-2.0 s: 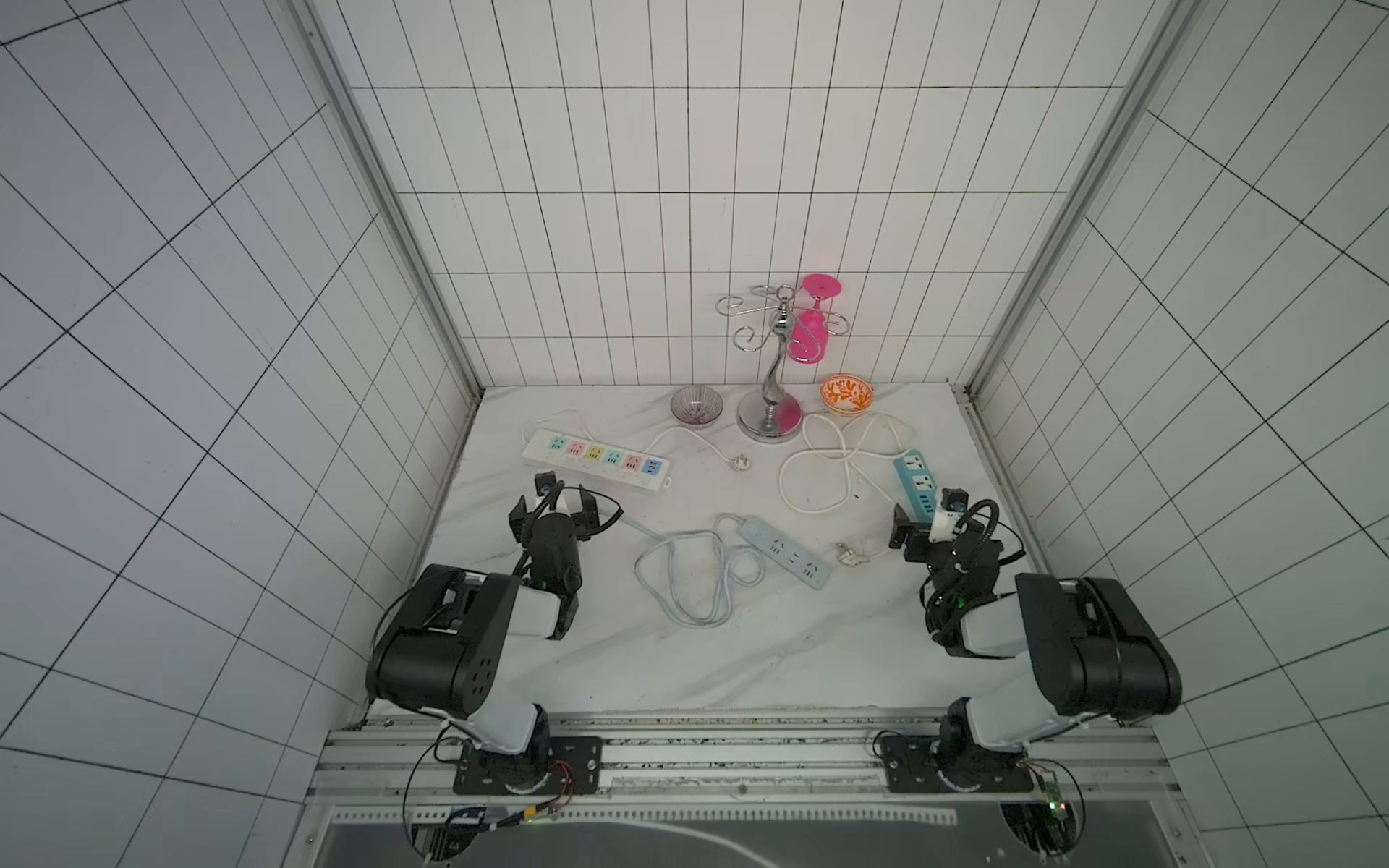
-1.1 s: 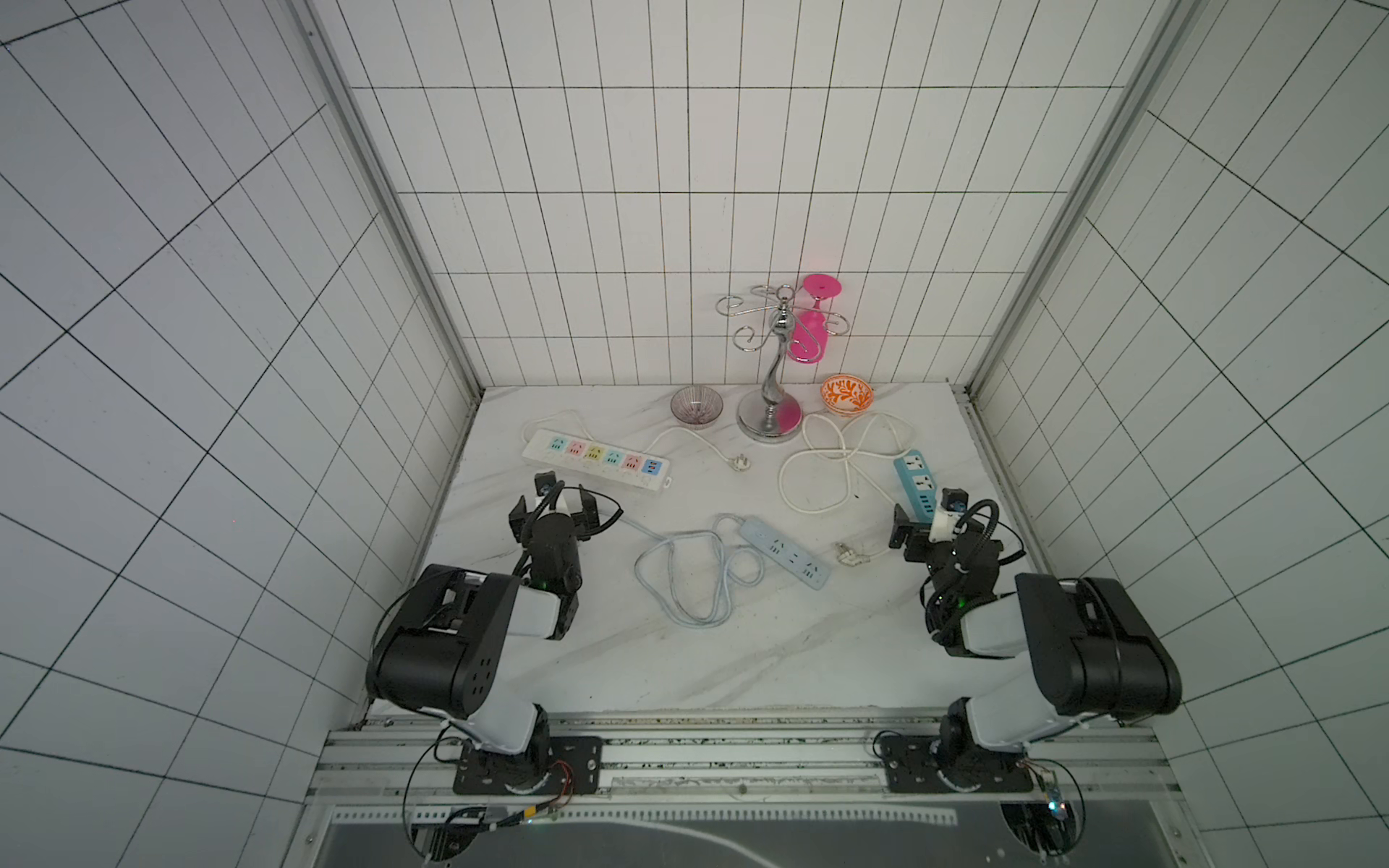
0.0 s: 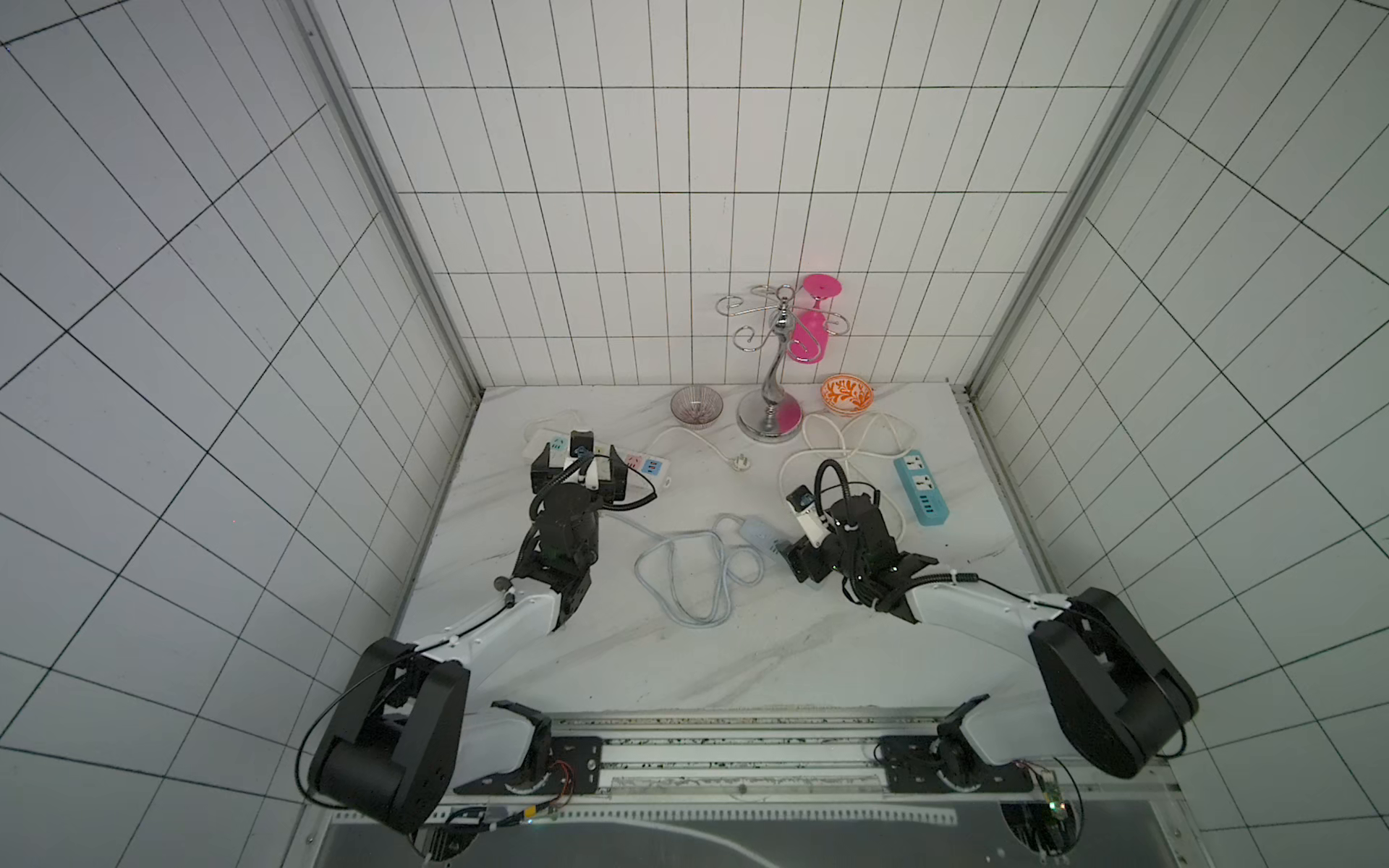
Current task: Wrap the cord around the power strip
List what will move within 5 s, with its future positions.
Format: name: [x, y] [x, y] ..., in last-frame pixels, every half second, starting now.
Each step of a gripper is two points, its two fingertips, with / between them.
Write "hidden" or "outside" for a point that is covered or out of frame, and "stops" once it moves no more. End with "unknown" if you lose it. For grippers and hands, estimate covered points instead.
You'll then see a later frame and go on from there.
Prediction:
pale blue power strip with cord: [784, 551] [784, 551] [784, 551] [784, 551] [784, 551] [784, 551] [784, 551] [784, 508] [806, 438] [828, 395] [802, 405]
robot's left gripper: [551, 448]/[609, 450] [558, 438]/[617, 440] [565, 439]/[624, 444] [568, 441]/[626, 448] [568, 442]/[626, 449] [568, 441]/[626, 449] [567, 441]/[625, 449] [569, 433]/[629, 446] [603, 434]/[659, 470] [658, 472]/[694, 531] [705, 510]/[726, 572]
robot's right gripper: [779, 546]/[812, 518] [792, 570]/[824, 540] [794, 591]/[820, 559] [795, 582]/[819, 549] [795, 580]/[813, 554] [795, 580]/[807, 561] [792, 581]/[805, 562] [802, 540]/[819, 522] [818, 480]/[841, 462] [823, 454]/[845, 433] [810, 467]/[831, 446]

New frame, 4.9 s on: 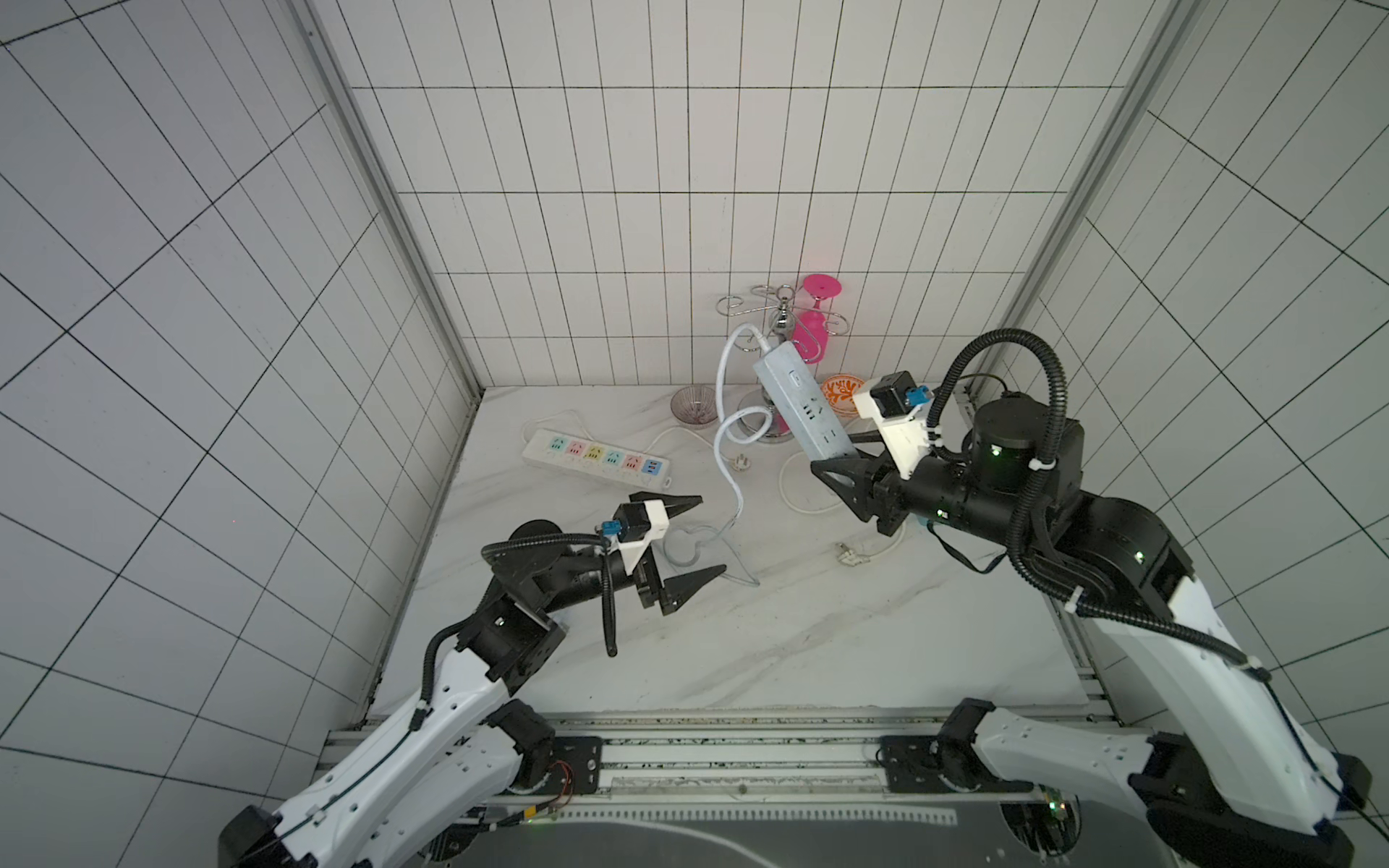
pale blue power strip with cord: [805, 406] [797, 403] [807, 402] [803, 316] [789, 430] [807, 539] [835, 516] [946, 486] [891, 421] [822, 425] [791, 473]
robot's left gripper: [701, 502]/[724, 565] [701, 515]/[722, 568] [709, 541]/[710, 544] [711, 556]/[712, 559] [711, 540]/[712, 542] [684, 494]/[686, 496] [660, 492]/[661, 494] [651, 510]/[653, 512] [639, 494]/[641, 496] [644, 488]/[645, 492] [687, 461]/[688, 464]
robot's right gripper: [812, 467]/[832, 446] [804, 462]/[824, 441] [815, 464]/[833, 441] [809, 383]/[831, 358] [822, 464]/[826, 423] [854, 576]/[838, 528] [863, 566]/[860, 525] [951, 520]/[962, 478] [939, 417]/[972, 397] [828, 446]/[851, 426] [793, 503]/[804, 476]

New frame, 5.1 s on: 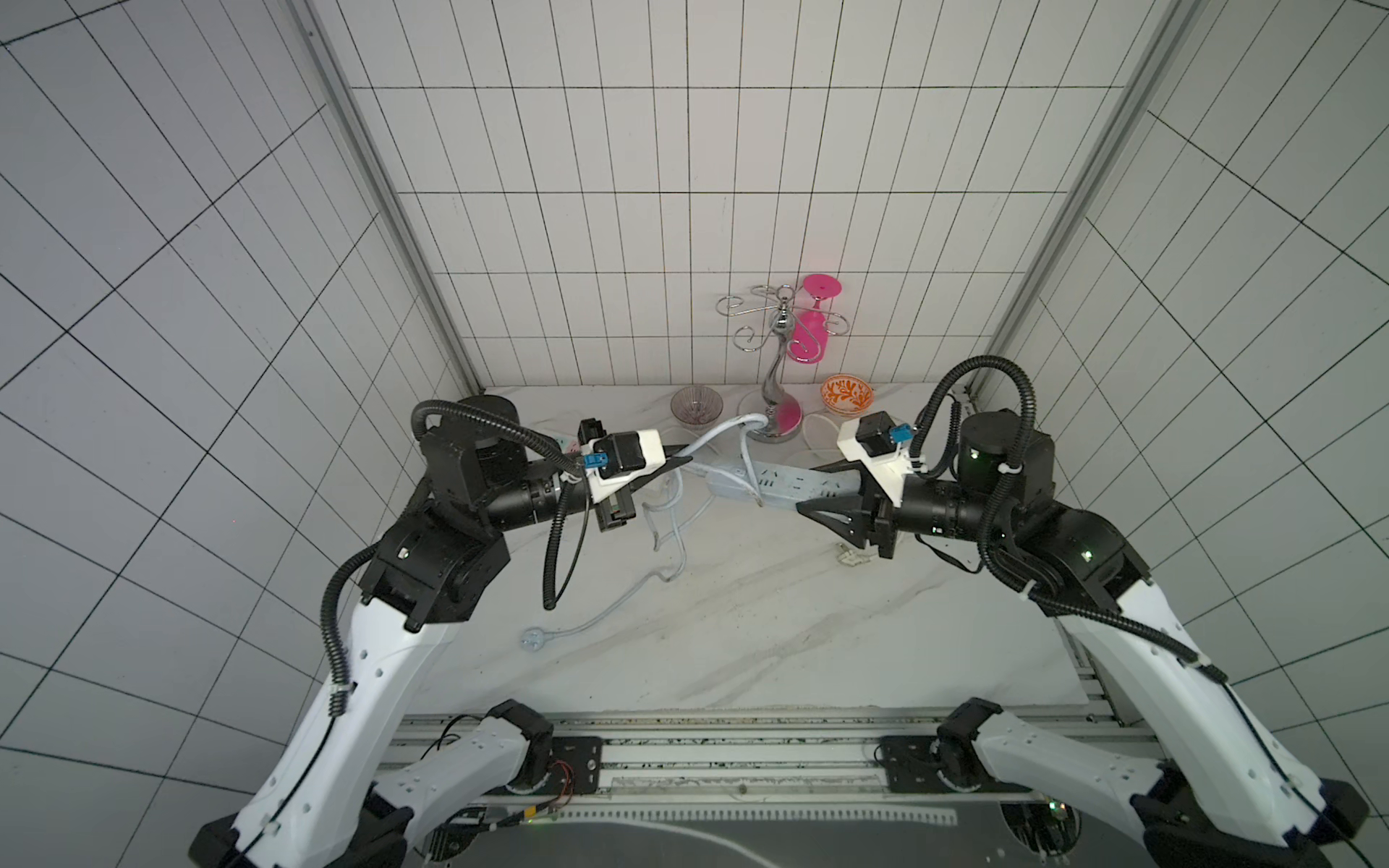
pale blue power strip with cord: [784, 484] [810, 556] [844, 543] [795, 414] [776, 427] [763, 513] [778, 582] [790, 586] [789, 493] [780, 390] [750, 376]
robot's left gripper: [689, 453]/[690, 457] [680, 430]/[681, 433] [697, 473]/[697, 476] [684, 492]/[685, 496] [670, 479]/[671, 483] [678, 455]/[679, 458] [677, 462]/[678, 465] [707, 470]/[708, 473] [698, 488]/[699, 492] [701, 484]/[702, 488] [710, 472]/[711, 475]
robot's right gripper: [797, 507]/[805, 480] [839, 579]/[833, 542] [886, 573]/[871, 524] [797, 426]/[810, 403] [778, 437]/[796, 417] [781, 534]/[783, 505] [810, 601]/[795, 569] [850, 619]/[821, 578] [825, 522]/[814, 478] [799, 402]/[813, 378] [749, 378]/[771, 358]

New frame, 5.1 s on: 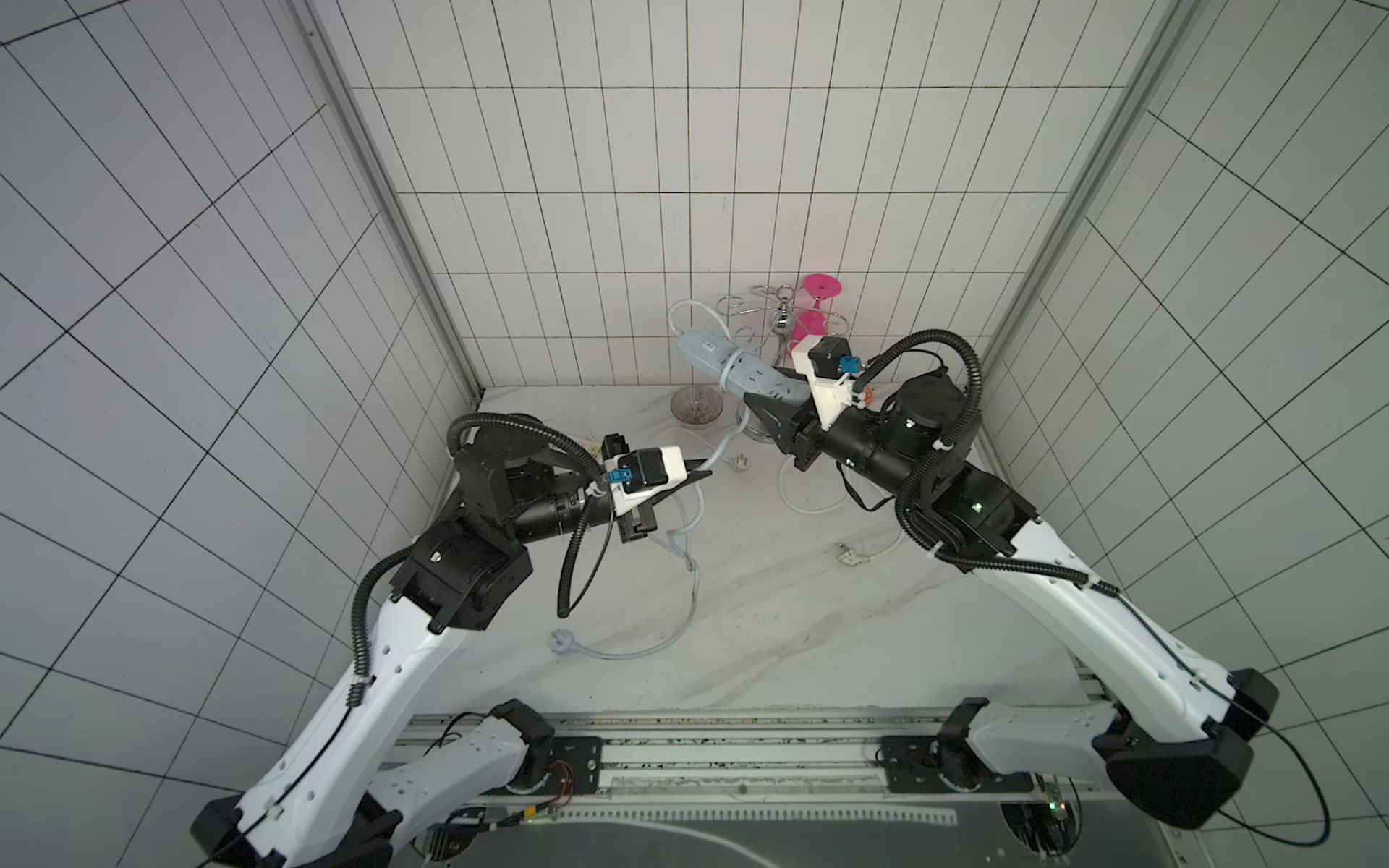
pale blue power strip with cord: [744, 373] [760, 464] [764, 541] [751, 578] [749, 588] [766, 625] [785, 640] [793, 584] [798, 498] [795, 481] [792, 468]
robot's left gripper: [708, 468]/[709, 471] [709, 485]/[709, 489] [712, 513]/[713, 517] [715, 513]/[715, 516] [730, 499]/[731, 502] [727, 471]/[730, 497] [693, 442]/[704, 473] [665, 472]/[683, 510] [671, 499]/[688, 542] [717, 515]/[725, 559] [724, 546]/[731, 586]
robot's right gripper: [748, 394]/[770, 373] [770, 484]/[785, 458] [782, 575]/[789, 544] [777, 613]/[779, 579] [762, 619]/[757, 581] [803, 635]/[784, 585] [845, 668]/[815, 611] [834, 613]/[816, 557] [839, 532]/[836, 474] [816, 519]/[817, 465] [820, 508]/[823, 454]

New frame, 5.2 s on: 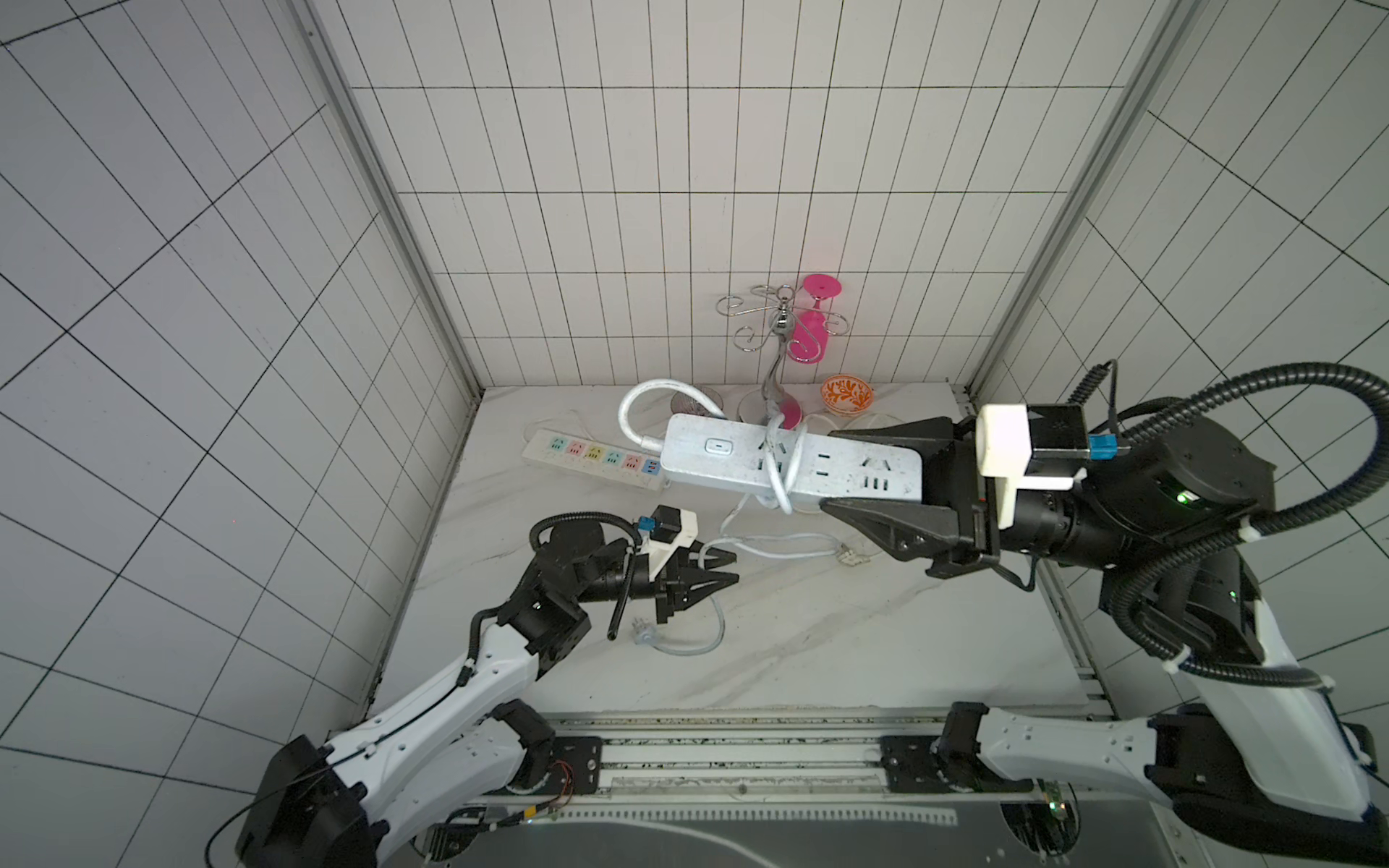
pale blue power strip with cord: [790, 462] [842, 372] [888, 293] [893, 269] [861, 266] [944, 221] [1028, 175] [1101, 174] [1067, 229] [933, 292] [879, 305]
robot's left gripper: [734, 559]/[737, 578] [737, 559]/[739, 566] [726, 535]/[736, 558] [778, 534]/[790, 564] [817, 551]/[822, 566] [747, 518]/[749, 520] [586, 490]/[588, 490] [549, 494]/[570, 490] [556, 463]/[588, 464] [687, 481]/[712, 518] [779, 543]/[791, 591]
robot's right gripper: [822, 499]/[826, 444] [903, 406]/[929, 355] [893, 351]/[932, 308] [894, 321]/[935, 277] [852, 327]/[888, 282] [874, 300]/[918, 261] [962, 230]/[1026, 197] [1114, 219]/[1187, 187] [1077, 287]/[1125, 249] [908, 343]/[938, 304] [865, 352]/[892, 313]

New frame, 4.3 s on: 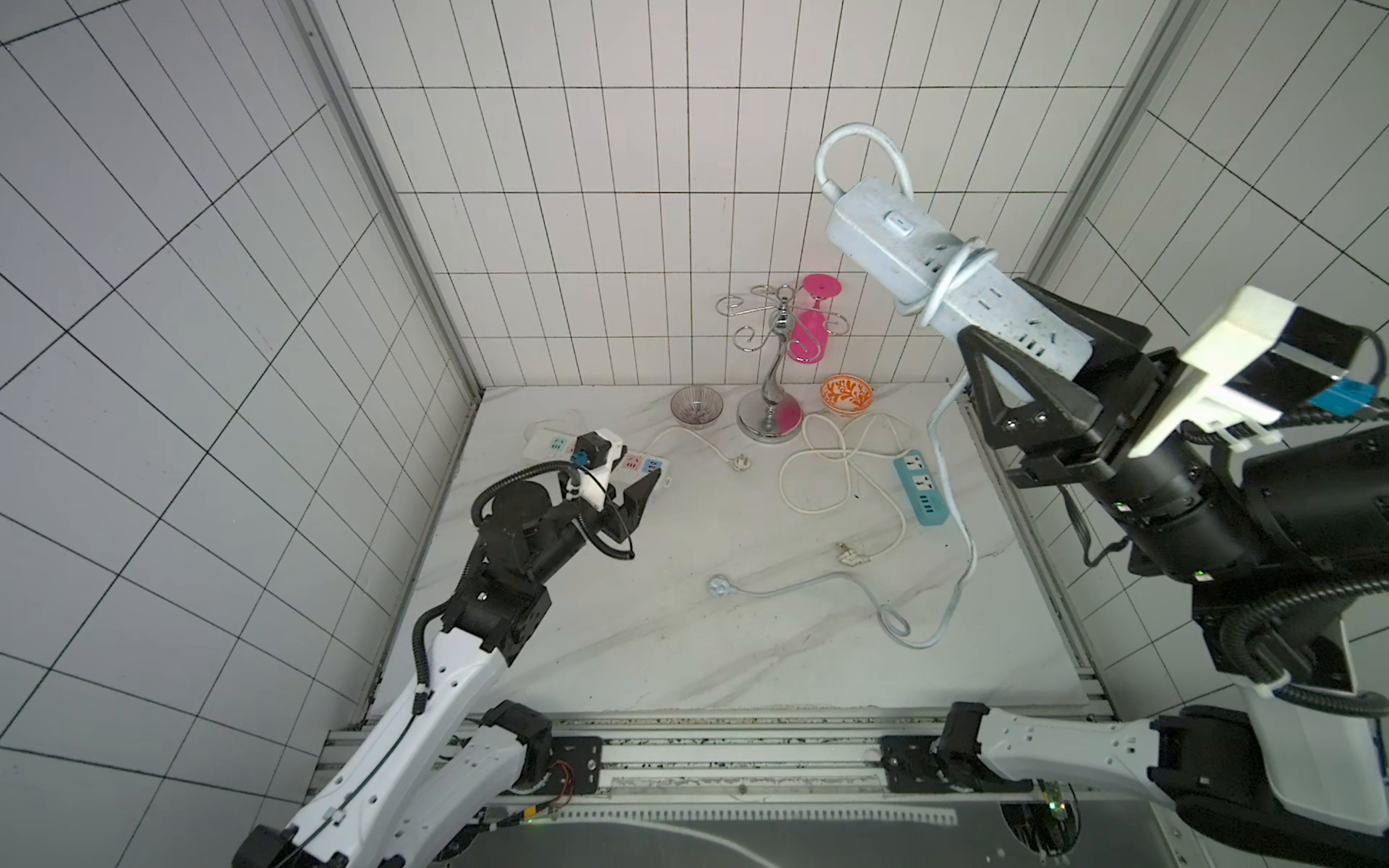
pale blue power strip with cord: [955, 286] [901, 299] [846, 312] [854, 313] [866, 315] [933, 302] [887, 351] [841, 400] [804, 458] [823, 567] [805, 613]
robot's left gripper: [626, 451]/[657, 471] [758, 530]/[773, 577] [806, 555]/[816, 605] [833, 574]/[840, 615] [844, 599]/[845, 602] [784, 591]/[785, 594] [727, 541]/[728, 544] [665, 473]/[666, 476] [688, 399]/[690, 402] [684, 360]/[686, 363] [736, 364]/[737, 367]
robot's right gripper: [957, 330]/[991, 291] [883, 351]/[911, 311] [859, 353]/[885, 314] [862, 353]/[889, 314] [878, 352]/[906, 312] [925, 337]/[962, 301] [870, 362]/[906, 330] [847, 392]/[878, 360] [794, 481]/[811, 447] [855, 602]/[847, 552] [842, 652]/[816, 600]

